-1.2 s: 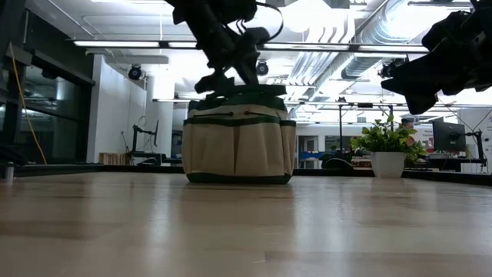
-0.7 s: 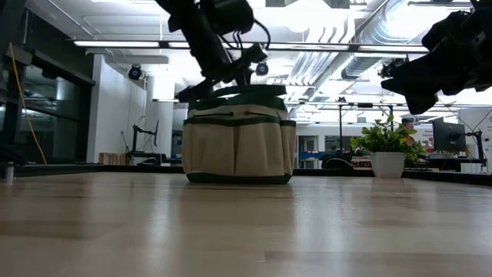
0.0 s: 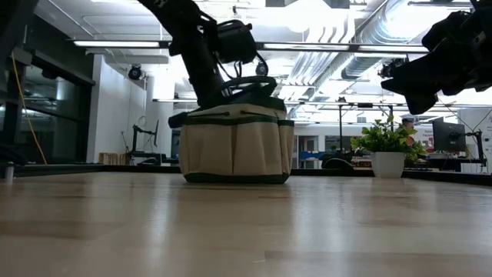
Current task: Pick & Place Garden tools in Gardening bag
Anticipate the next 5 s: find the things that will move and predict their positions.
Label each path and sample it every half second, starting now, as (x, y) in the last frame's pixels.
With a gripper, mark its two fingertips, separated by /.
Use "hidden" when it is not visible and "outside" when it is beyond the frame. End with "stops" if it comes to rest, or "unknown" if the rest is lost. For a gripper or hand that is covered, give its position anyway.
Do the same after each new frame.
robot's left gripper: (222, 156)/(242, 149) (234, 146)/(254, 137) (236, 123)/(254, 114) (218, 121)/(236, 115) (220, 121)/(237, 117) (219, 122)/(236, 118) (217, 127)/(234, 125) (226, 122)/(232, 121) (235, 119)/(236, 119) (257, 108)/(258, 108) (244, 115)/(245, 115)

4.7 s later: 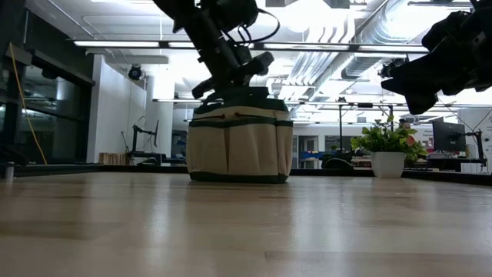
robot's left gripper: (251, 113)/(252, 112) (238, 117)/(239, 116) (243, 132)/(244, 132) (262, 126)/(263, 126) (260, 133)/(261, 132) (252, 143)/(252, 143) (249, 150)/(250, 149) (249, 125)/(249, 124) (240, 94)/(241, 94) (240, 59)/(241, 59) (184, 71)/(184, 71)

